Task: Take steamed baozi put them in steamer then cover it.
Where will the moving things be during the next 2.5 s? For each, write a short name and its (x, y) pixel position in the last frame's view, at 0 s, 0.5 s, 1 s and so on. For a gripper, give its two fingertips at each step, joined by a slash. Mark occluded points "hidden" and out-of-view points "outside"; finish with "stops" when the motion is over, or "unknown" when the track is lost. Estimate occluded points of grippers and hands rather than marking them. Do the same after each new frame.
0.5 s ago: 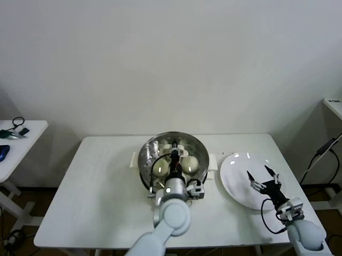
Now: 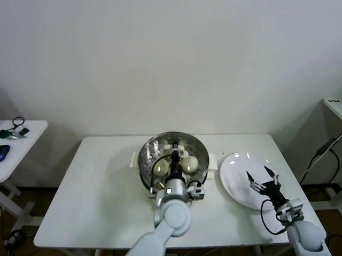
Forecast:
robot's left gripper: (174, 140)/(174, 141) (172, 139)/(173, 142) (169, 136)/(171, 149) (149, 139)/(158, 156) (99, 147)/(119, 158) (79, 161)/(102, 164)

